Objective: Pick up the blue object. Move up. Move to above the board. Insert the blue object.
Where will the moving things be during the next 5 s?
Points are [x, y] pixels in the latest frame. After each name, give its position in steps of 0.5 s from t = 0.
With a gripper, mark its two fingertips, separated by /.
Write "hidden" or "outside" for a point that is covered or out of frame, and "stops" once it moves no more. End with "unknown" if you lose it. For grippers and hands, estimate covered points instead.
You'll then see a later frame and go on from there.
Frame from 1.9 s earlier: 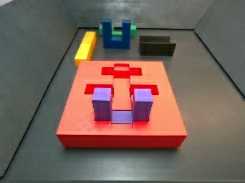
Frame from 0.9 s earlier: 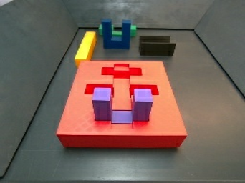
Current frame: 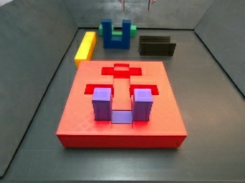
blue U-shaped block: [116, 35] [116, 35] [116, 35] [116, 35] [116, 35] [117, 35] [117, 34] [118, 34] [118, 34] [118, 31] [118, 14]
gripper: [148, 10]/[124, 10] [147, 17]/[123, 16] [141, 21]/[118, 19] [140, 24]/[117, 22] [139, 28]/[117, 26] [139, 28]/[117, 26] [139, 28]/[117, 26] [133, 27]/[123, 26] [133, 27]/[123, 26] [133, 27]/[123, 26] [135, 15]/[124, 14]

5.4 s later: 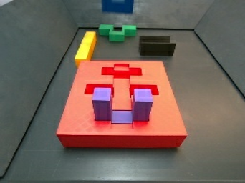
blue U-shaped block: [118, 1] hidden hidden hidden [102, 0] [118, 3] [134, 11] [149, 30] [146, 39] [143, 47] [134, 46]
gripper: outside outside outside outside outside outside outside [172, 13]/[155, 13] [168, 33]/[152, 34] [166, 34]/[150, 35] [152, 27]/[135, 29]

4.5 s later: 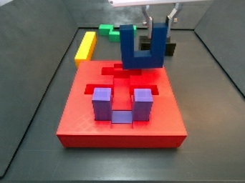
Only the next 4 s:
blue U-shaped block: [143, 47] [134, 46] [126, 46] [121, 49] [121, 50] [122, 51] [122, 53] [122, 61] [123, 66]
gripper: [166, 34]/[150, 35] [152, 27]/[135, 29] [151, 35]/[134, 36] [144, 37]/[127, 38] [145, 36]/[128, 37] [150, 36]/[133, 37] [145, 42]/[129, 43] [143, 50]/[127, 51] [144, 60]/[129, 60]

